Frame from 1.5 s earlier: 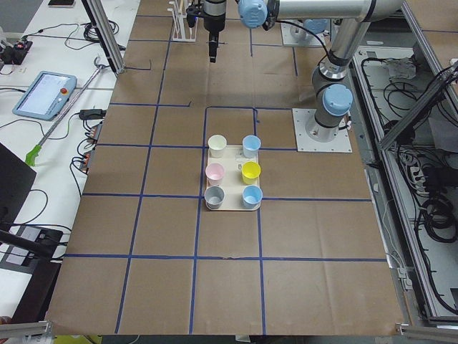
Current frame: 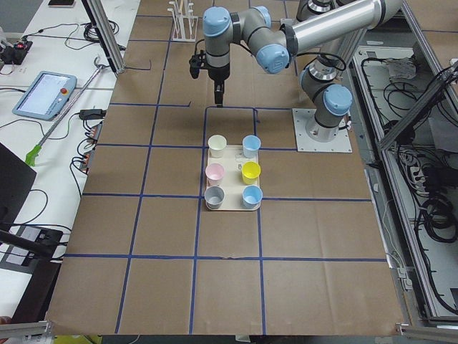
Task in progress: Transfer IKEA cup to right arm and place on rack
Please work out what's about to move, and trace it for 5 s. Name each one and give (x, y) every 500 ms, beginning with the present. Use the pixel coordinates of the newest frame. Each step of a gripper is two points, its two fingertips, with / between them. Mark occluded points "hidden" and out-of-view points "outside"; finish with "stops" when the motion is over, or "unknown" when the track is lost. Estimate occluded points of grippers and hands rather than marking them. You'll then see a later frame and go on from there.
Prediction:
cream plastic cup: (217, 145) (217, 145) (217, 145) (217, 145) (217, 145) (217, 146) (216, 145) (212, 139) (204, 126) (190, 103) (179, 86)
robot's left gripper: (220, 107)/(221, 90) (217, 120)/(218, 103) (212, 133)/(213, 116) (216, 140)/(217, 124) (219, 144)/(220, 127) (220, 144)/(221, 129) (220, 141)/(220, 136) (216, 136)/(216, 136) (205, 116)/(205, 116) (193, 93)/(193, 93) (182, 78)/(182, 78)

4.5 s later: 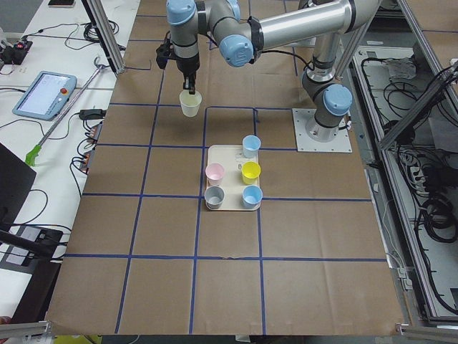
cream plastic cup: (190, 103) (179, 86) (165, 65) (154, 46) (162, 37) (169, 29) (175, 22) stops
robot's left gripper: (193, 93)/(193, 93) (182, 78)/(182, 78) (164, 61)/(164, 60) (164, 40)/(164, 40) (180, 40)/(181, 39) (183, 27)/(184, 27) (185, 20)/(186, 20) stops
robot's right gripper: outside outside outside outside/(199, 4) outside/(201, 8) outside/(200, 10) (187, 4)/(196, 21) (184, 8)/(193, 24) (178, 8)/(187, 25) (174, 11)/(183, 28) (173, 13)/(182, 29)

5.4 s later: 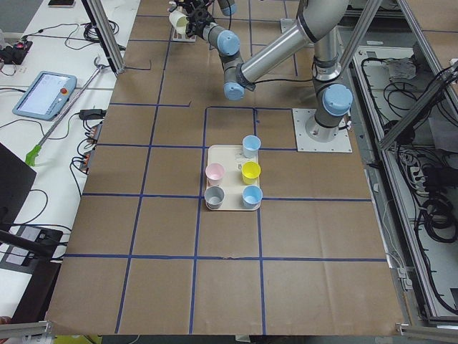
cream plastic cup: (179, 22) (179, 23) (179, 23) (178, 23) (177, 21) (176, 20) (171, 13) (165, 5) (163, 2) stops
robot's left gripper: (188, 19)/(189, 19) (188, 19)/(189, 19) (188, 19)/(188, 18) (185, 20)/(189, 15) (184, 22)/(197, 8) (183, 34)/(195, 18) (174, 54)/(181, 35) (172, 69)/(174, 51) (194, 67)/(195, 53) (211, 60)/(213, 46) (212, 60)/(214, 46)
robot's right gripper: (171, 13)/(180, 29) (171, 16)/(180, 32) (171, 19)/(178, 31) (170, 19)/(177, 30) (170, 18)/(177, 30) (167, 16)/(174, 27) (162, 9)/(167, 18) (158, 3)/(160, 5) outside outside outside

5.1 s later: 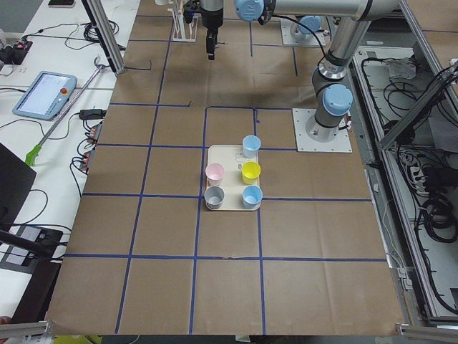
cream plastic cup: (162, 0) (164, 3) (167, 7) (169, 11) (172, 15) stops
light blue plastic cup: (251, 146) (251, 146) (251, 146) (251, 146) (251, 146) (251, 146) (251, 146) (252, 148) (252, 149) (241, 136) (221, 112)
robot's left gripper: (212, 60)/(214, 46) (217, 71)/(220, 56) (235, 98)/(236, 82) (252, 113)/(252, 96) (251, 123)/(250, 106) (250, 137)/(249, 120) (252, 147)/(251, 130) (255, 148)/(253, 133) (254, 143)/(253, 140) (249, 139)/(249, 138) (236, 114)/(236, 113)
robot's right gripper: outside (157, 1)/outside (160, 4)/outside (160, 5)/outside (161, 5)/outside outside outside outside outside outside/(167, 6) outside/(169, 12)

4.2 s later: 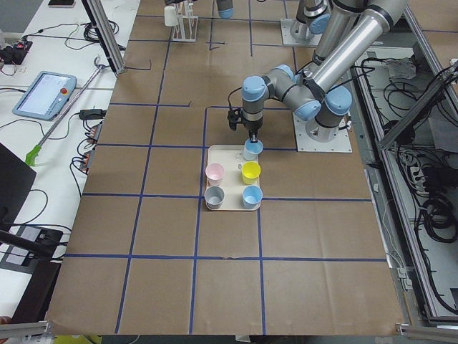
light blue plastic cup: (253, 149) (232, 126) (212, 103) (193, 81) (185, 70) (177, 60) (171, 50) (175, 39) (178, 30) (179, 28) (179, 26)
robot's left gripper: (253, 142)/(253, 141) (245, 131)/(245, 130) (226, 101)/(226, 101) (196, 72)/(196, 71) (176, 52)/(177, 51) (169, 49)/(169, 48) (182, 47)/(183, 47) (191, 41)/(191, 41) (188, 26)/(188, 26) stops
robot's right gripper: outside/(166, 3) outside/(168, 9) outside/(170, 14) (167, 0)/(173, 18) stops

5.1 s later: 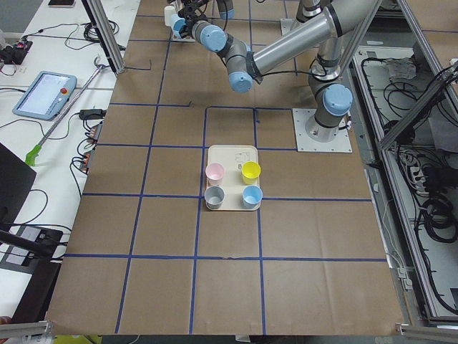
robot's right gripper: (169, 3)/(176, 22) (169, 4)/(177, 23) (170, 7)/(178, 26) (169, 9)/(177, 28) (169, 12)/(177, 30) (169, 15)/(177, 33) (169, 15)/(177, 33) (169, 15)/(177, 34) (169, 18)/(176, 33) stops

